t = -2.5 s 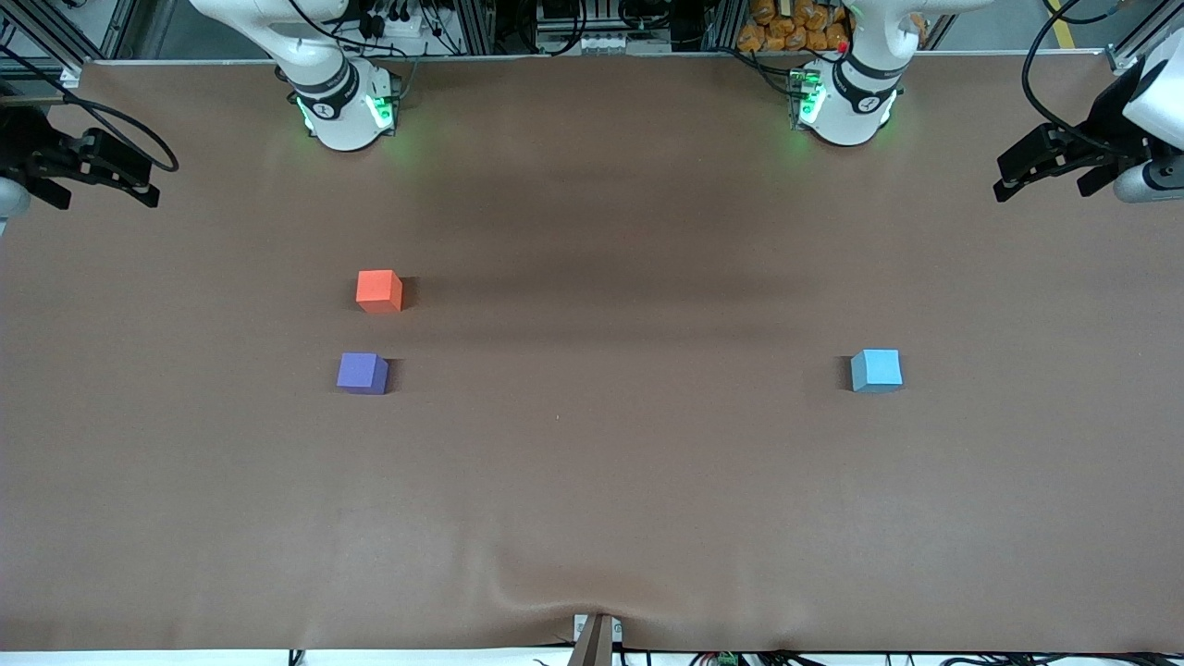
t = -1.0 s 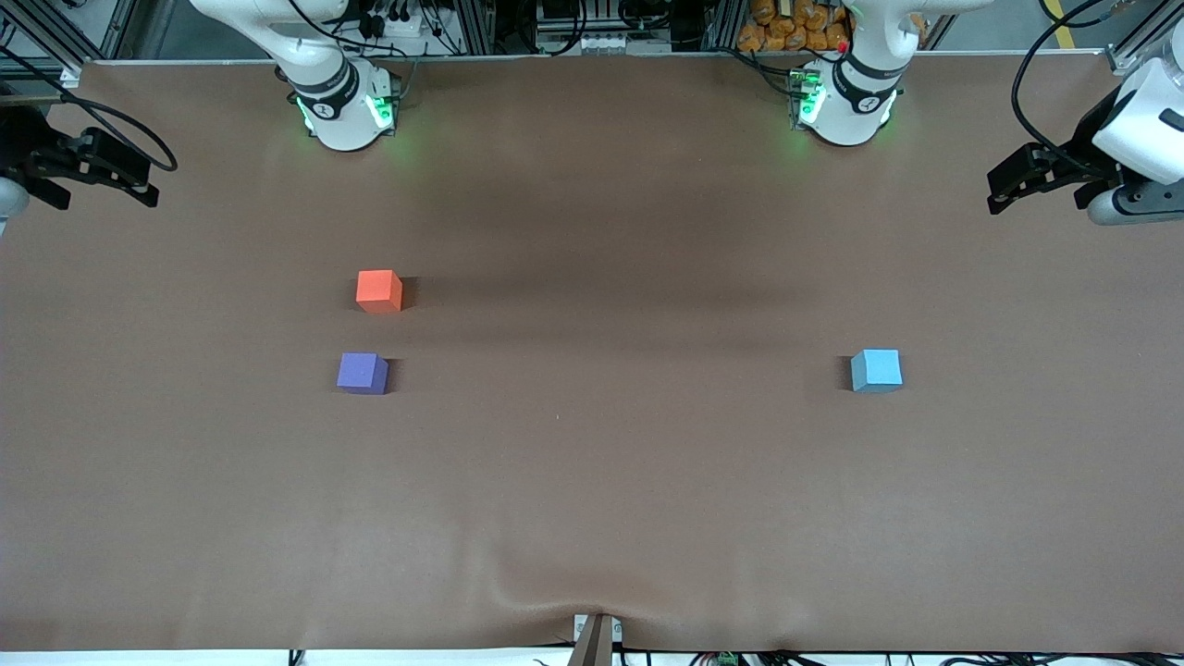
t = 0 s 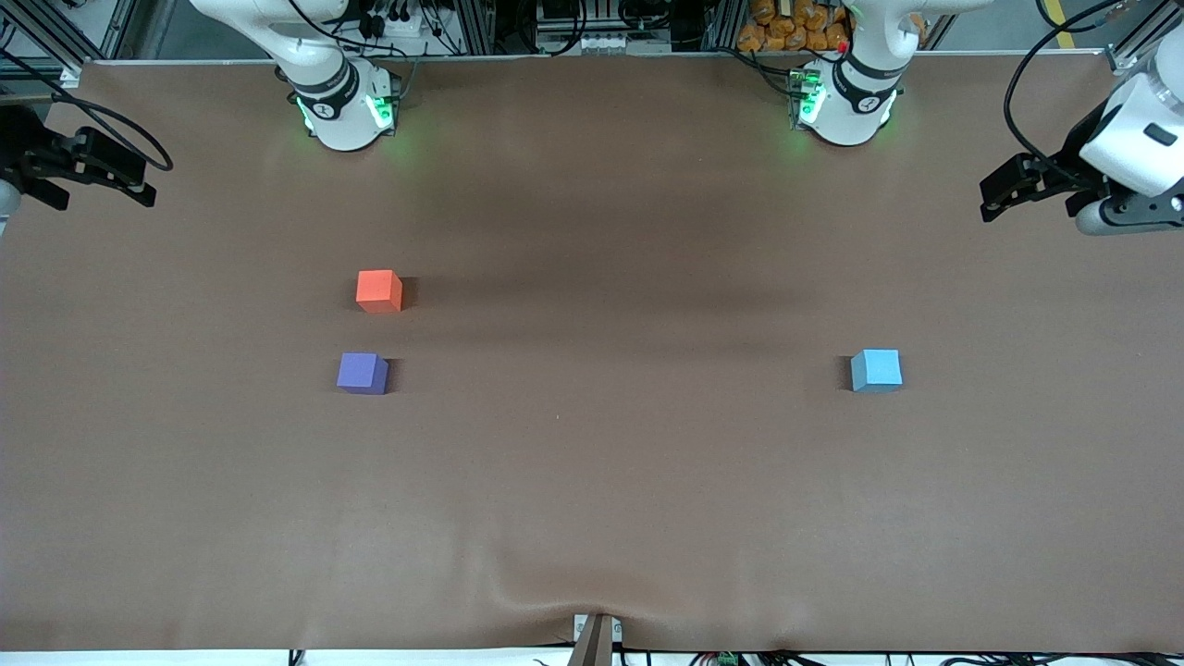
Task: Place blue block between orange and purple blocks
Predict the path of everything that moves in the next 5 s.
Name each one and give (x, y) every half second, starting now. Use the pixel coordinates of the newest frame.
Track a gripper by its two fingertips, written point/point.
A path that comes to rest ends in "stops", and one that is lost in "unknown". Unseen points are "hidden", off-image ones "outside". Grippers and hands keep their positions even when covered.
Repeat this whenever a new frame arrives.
light blue block: (877, 370) (877, 370) (877, 370) (877, 370) (859, 372) (802, 378) (714, 369) (601, 346) (544, 335) stops
robot's left gripper: (987, 216)/(1065, 210) (933, 290)/(997, 285) (887, 342)/(941, 338) (868, 366)/(917, 364) (858, 366)/(904, 364) (830, 374)/(860, 379) (658, 346)/(686, 359) (553, 329)/(577, 344) (525, 316)/(562, 341) (593, 315)/(649, 336) (861, 325)/(935, 323)
robot's right gripper: (71, 203)/(151, 199) (70, 203)/(151, 199) (72, 203)/(151, 199) (71, 203)/(150, 199) (69, 203)/(148, 200) (70, 203)/(148, 200) (73, 205)/(151, 201) (83, 211)/(160, 207) (99, 225)/(173, 221) (165, 250)/(235, 243) (312, 266)/(376, 276)

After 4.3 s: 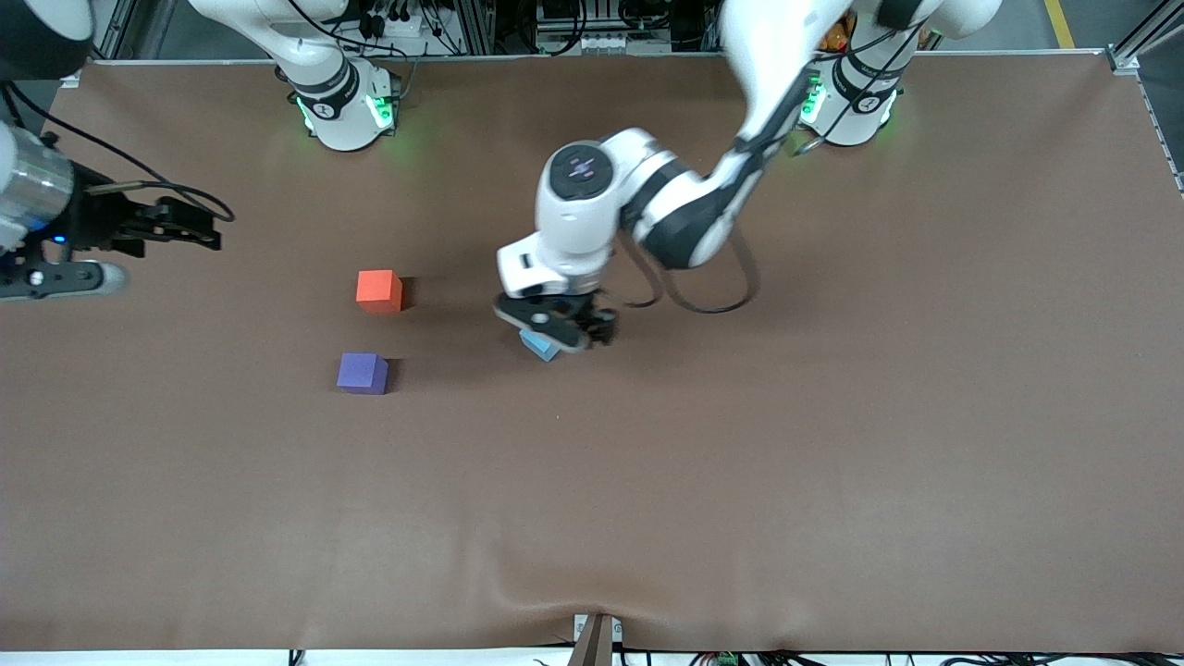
light blue block: (544, 335) (544, 335) (544, 335) (544, 335) (544, 335) (543, 339) (540, 341) (536, 342) (479, 332) (414, 325) (384, 326)
robot's left gripper: (533, 316)/(581, 342) (785, 328)/(857, 334) (949, 314)/(1022, 304) (997, 283)/(1068, 274) (1001, 273)/(1074, 265) (1011, 258)/(1087, 252) (1022, 252)/(1101, 247) stops
robot's right gripper: (141, 248)/(212, 242) (257, 260)/(324, 262) (407, 270)/(463, 294) (500, 296)/(547, 321) (523, 299)/(564, 324) (525, 313)/(565, 337) (526, 321)/(558, 341) (529, 330)/(553, 345) (470, 324)/(500, 333) (394, 319)/(425, 321) (368, 320)/(397, 321)

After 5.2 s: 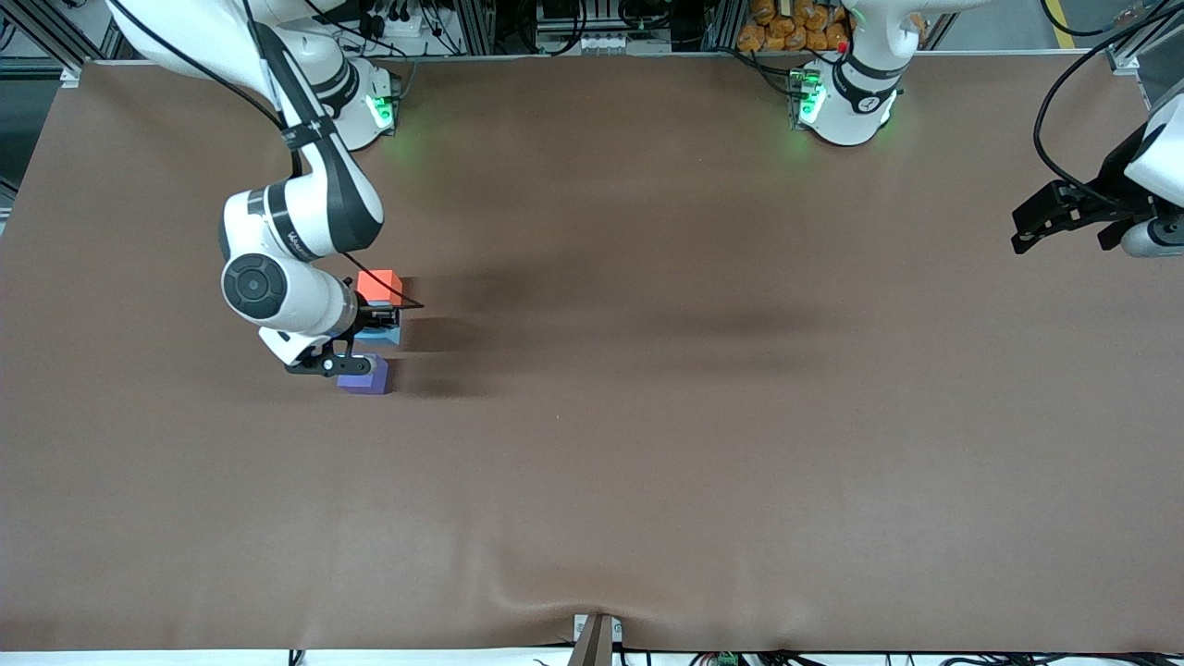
robot's left gripper: (1019, 248)/(1098, 243) (1011, 246)/(1089, 243) (1011, 246)/(1088, 243) (1013, 243)/(1090, 240) (1013, 243)/(1090, 239) (1011, 243)/(1089, 239) (1006, 242)/(1084, 239) (978, 242)/(1056, 242) stops
robot's right gripper: (360, 323)/(389, 323) (353, 329)/(380, 329) (348, 331)/(375, 331) (350, 333)/(377, 333) (352, 332)/(379, 332) (353, 332)/(380, 332) (356, 334)/(382, 334) (348, 332)/(388, 333) (335, 328)/(385, 328) (306, 352)/(367, 348) (234, 333)/(305, 328)

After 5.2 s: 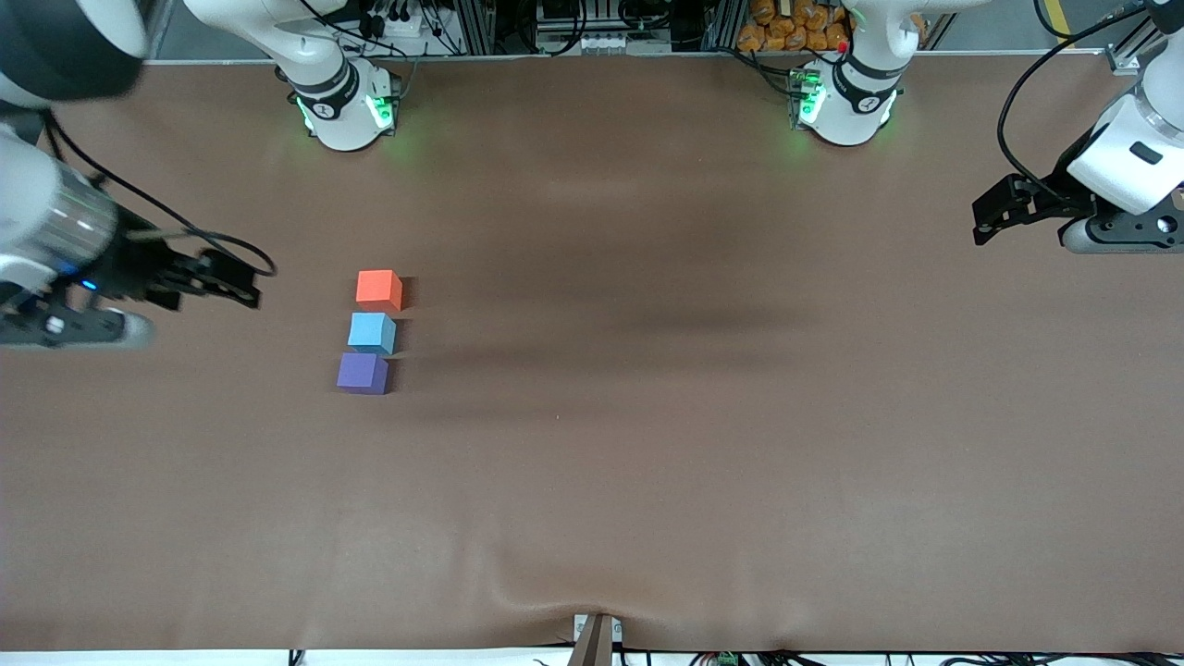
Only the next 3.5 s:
robot's right gripper: (182, 303)/(256, 300) (107, 225)/(182, 224) (111, 198)/(188, 198) (87, 189)/(169, 189) stops

